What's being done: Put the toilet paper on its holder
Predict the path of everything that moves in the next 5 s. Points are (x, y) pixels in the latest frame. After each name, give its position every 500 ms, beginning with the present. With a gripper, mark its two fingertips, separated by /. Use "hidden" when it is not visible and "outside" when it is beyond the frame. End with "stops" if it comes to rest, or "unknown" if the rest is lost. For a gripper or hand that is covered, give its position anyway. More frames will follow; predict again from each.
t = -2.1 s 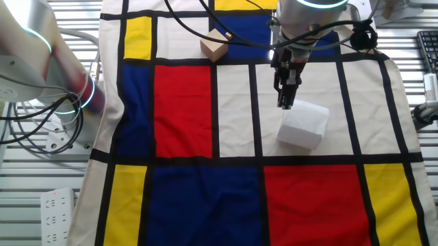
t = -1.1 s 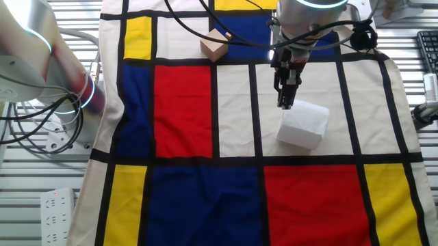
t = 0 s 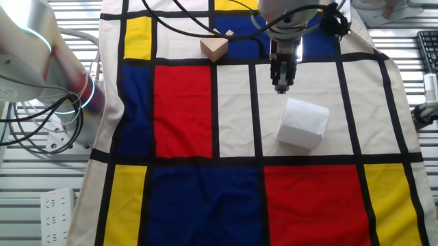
gripper: (283, 81)/(282, 91) (283, 86)/(283, 86) (282, 86)/(282, 86) (282, 86)/(282, 86) (282, 86)/(282, 86) (286, 94)/(286, 94) (313, 127)/(313, 127) (331, 112)/(331, 112) (326, 108)/(326, 108) (312, 105)/(312, 105) (307, 108)/(307, 108)

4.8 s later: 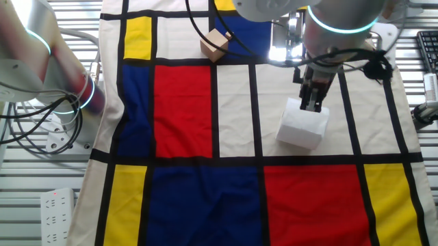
gripper: (307, 106)/(307, 106) (307, 110)/(307, 110) (306, 111)/(306, 111) (306, 110)/(306, 113) (308, 101)/(305, 120) (310, 92)/(305, 125) (311, 93)/(306, 127) (311, 95)/(305, 130) (310, 98)/(305, 132) (310, 100)/(305, 133) (310, 102)/(305, 135)

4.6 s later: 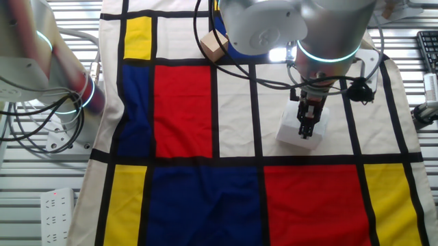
white toilet paper roll: (302, 124) (302, 124) (302, 124) (303, 124) (304, 124) (308, 118) (308, 115) (307, 113) (306, 110) (306, 108) (306, 106)
gripper: (310, 100)/(305, 133) (310, 102)/(305, 135) (310, 105)/(305, 138) (310, 105)/(305, 138) (310, 108)/(305, 136) (313, 102)/(309, 131) (312, 101)/(311, 130) (310, 93)/(316, 122) (303, 90)/(322, 115) (298, 90)/(326, 106) (294, 91)/(326, 96)

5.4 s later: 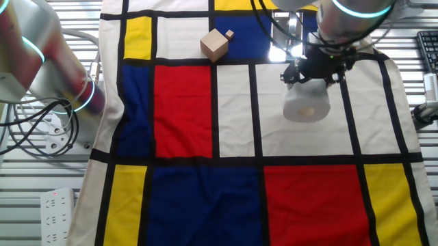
white toilet paper roll: (306, 100) (303, 97) (300, 95) (298, 92) (296, 89) stops
gripper: (291, 86)/(323, 86) (286, 84)/(318, 82) (284, 82)/(316, 81) (283, 79)/(314, 79) (281, 75)/(312, 76) (280, 74)/(311, 75) (280, 75)/(311, 75) (280, 75)/(311, 75) (280, 77)/(310, 73) stops

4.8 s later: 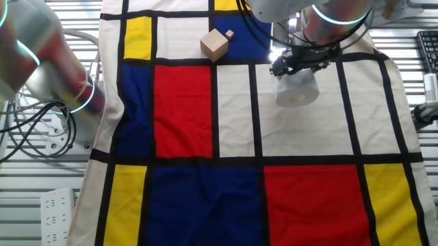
white toilet paper roll: (296, 87) (296, 82) (295, 75) (294, 67) (292, 61) stops
gripper: (280, 77)/(310, 72) (280, 73)/(310, 70) (280, 65)/(310, 62) (280, 57)/(309, 55) (278, 51)/(307, 50) (277, 49)/(306, 48) (278, 51)/(307, 50) stops

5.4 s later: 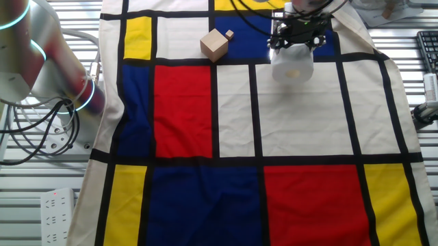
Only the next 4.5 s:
white toilet paper roll: (292, 62) (296, 59) (298, 57) (299, 56) (298, 55) (297, 54) (296, 54) (296, 54) stops
gripper: (278, 52)/(307, 51) (281, 49)/(310, 47) (284, 49)/(313, 47) (285, 47)/(314, 45) (283, 44)/(311, 43) (282, 44)/(311, 42) (282, 43)/(310, 42) (281, 43)/(309, 42) stops

